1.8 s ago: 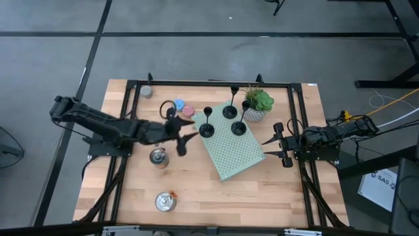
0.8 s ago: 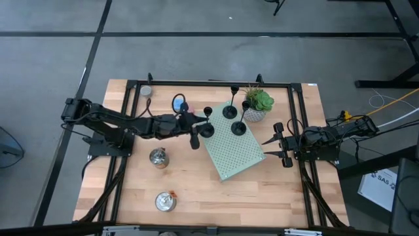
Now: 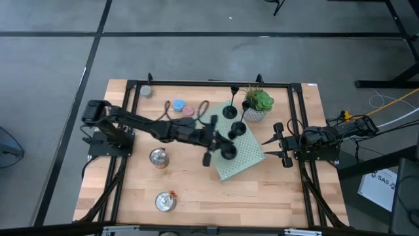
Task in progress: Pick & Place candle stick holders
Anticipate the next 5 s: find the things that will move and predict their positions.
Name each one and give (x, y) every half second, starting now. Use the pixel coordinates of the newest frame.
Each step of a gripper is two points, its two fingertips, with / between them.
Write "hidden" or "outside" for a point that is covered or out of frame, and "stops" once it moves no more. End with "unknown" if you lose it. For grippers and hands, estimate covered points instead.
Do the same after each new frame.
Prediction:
black candlestick holder: (229, 147) (248, 145) (249, 140) stops
robot's left gripper: (233, 144)/(233, 145) (252, 143)/(252, 144) (253, 137)/(253, 138) (253, 136)/(253, 137) (253, 135)/(253, 139) (249, 138)/(248, 146) (234, 134)/(234, 143) (211, 135)/(211, 144) (203, 138)/(203, 147) (193, 146)/(192, 155) (180, 150)/(178, 159)

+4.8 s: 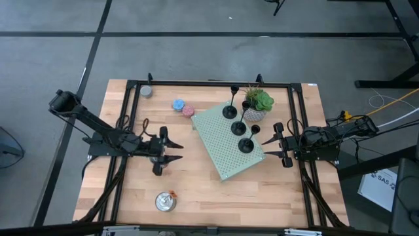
robot's left gripper: (184, 148)/(183, 157) (177, 154)/(175, 163) (173, 161)/(170, 169) (170, 164)/(166, 172) (165, 172)/(161, 179) (160, 168)/(157, 175) (155, 165)/(154, 170) stops

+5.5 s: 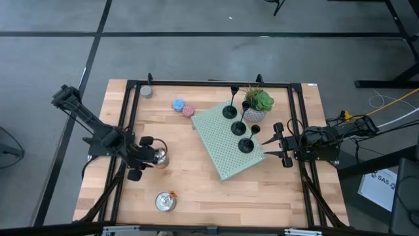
pinkish candle jar with silver lid: (159, 158) (161, 157) (162, 154) (164, 151) (166, 148) (168, 151) (171, 154) stops
robot's left gripper: (155, 163)/(153, 167) (158, 161)/(157, 164) (159, 161)/(159, 161) (163, 157)/(163, 157) (166, 153)/(166, 153) (168, 154)/(168, 154) (173, 163)/(173, 163) (172, 165)/(171, 167) (172, 161)/(171, 165) stops

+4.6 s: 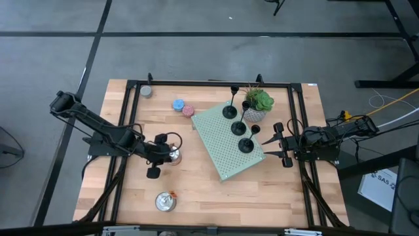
pinkish candle jar with silver lid: (172, 155) (173, 155) (174, 153) (177, 144) (188, 132) (205, 120) (213, 114) (215, 113) stops
robot's left gripper: (171, 162)/(171, 162) (172, 162)/(172, 162) (174, 158)/(174, 158) (176, 150)/(176, 150) (186, 139)/(186, 139) (202, 125)/(202, 126) (211, 118)/(211, 118) (215, 118)/(215, 118) (216, 117)/(215, 118) (215, 115)/(214, 119) (209, 110)/(208, 116)

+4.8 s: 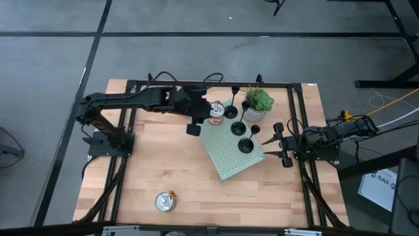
robot's left gripper: (213, 110)/(212, 116) (197, 113)/(197, 118) (183, 125)/(183, 130) (179, 136)/(179, 141) (174, 142)/(174, 147) (168, 155)/(167, 160) (162, 178)/(161, 183) (162, 193)/(160, 198) (155, 212)/(153, 214) (150, 211)/(149, 213) (157, 203)/(151, 207)

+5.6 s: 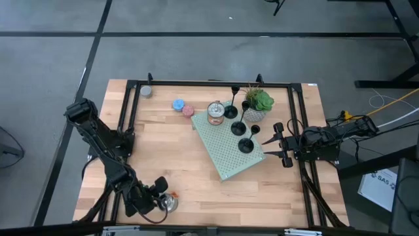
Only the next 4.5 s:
pale candle jar with silver lid: (168, 203) (176, 185) (182, 173) (186, 166) (188, 162) (188, 161) (187, 162) (194, 156) (205, 147) (215, 140)
robot's left gripper: (161, 202)/(158, 204) (171, 191)/(171, 191) (180, 179)/(179, 179) (185, 172)/(185, 172) (187, 169)/(187, 169) (187, 169)/(187, 169) (186, 172)/(186, 172) (192, 164)/(192, 164) (201, 149)/(201, 149) (213, 143)/(213, 143)

